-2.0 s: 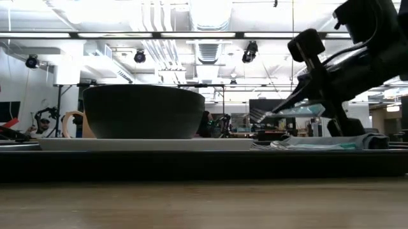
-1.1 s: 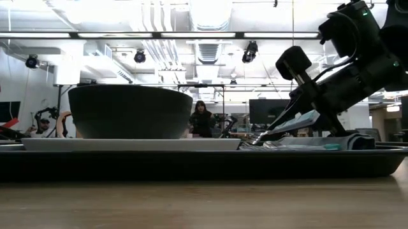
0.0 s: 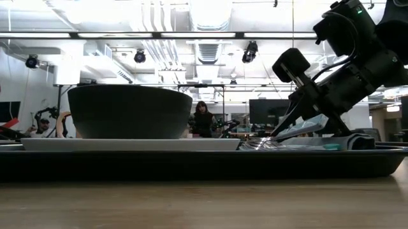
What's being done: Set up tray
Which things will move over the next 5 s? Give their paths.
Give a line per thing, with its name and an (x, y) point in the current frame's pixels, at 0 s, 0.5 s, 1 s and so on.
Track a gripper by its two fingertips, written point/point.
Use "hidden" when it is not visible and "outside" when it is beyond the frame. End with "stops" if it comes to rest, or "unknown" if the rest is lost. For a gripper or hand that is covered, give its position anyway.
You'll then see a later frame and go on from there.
fork with pale blue handle: (288, 135) (286, 135) (283, 140) (284, 145) (284, 145) (284, 145) (284, 145) (283, 145) (277, 145) (272, 146) (271, 145)
robot's right gripper: (279, 150)/(280, 152) (280, 152)/(283, 155) (281, 151)/(286, 156) (291, 148)/(296, 154) (284, 109)/(288, 115) (271, 114)/(273, 116) (275, 127)/(275, 127) (274, 141)/(274, 141) (276, 148)/(276, 148) (264, 145)/(264, 145) (256, 127)/(256, 127)

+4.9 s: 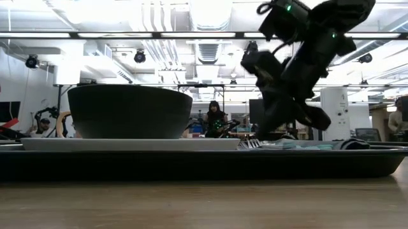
robot's left gripper: outside outside outside (178, 30)/(181, 23) (176, 57)/(176, 49) (144, 51)/(145, 43) (109, 36)/(103, 24) (102, 65)/(97, 52) (92, 29)/(81, 14) (70, 23)/(52, 8) (61, 13)/outside
robot's right gripper: (259, 137)/(259, 137) (263, 117)/(263, 117) (274, 96)/(274, 96) (292, 86)/(292, 86) (301, 91)/(301, 91) (302, 91)/(302, 91) (290, 46)/(290, 46) (292, 6)/(292, 6) outside outside outside

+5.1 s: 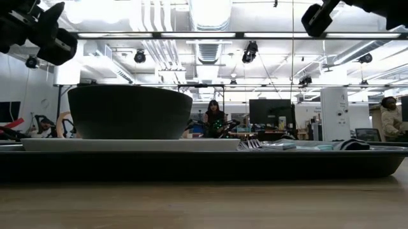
robot's left gripper: (60, 11)/outside (57, 5)/outside (57, 4)/outside outside outside outside outside outside outside outside outside

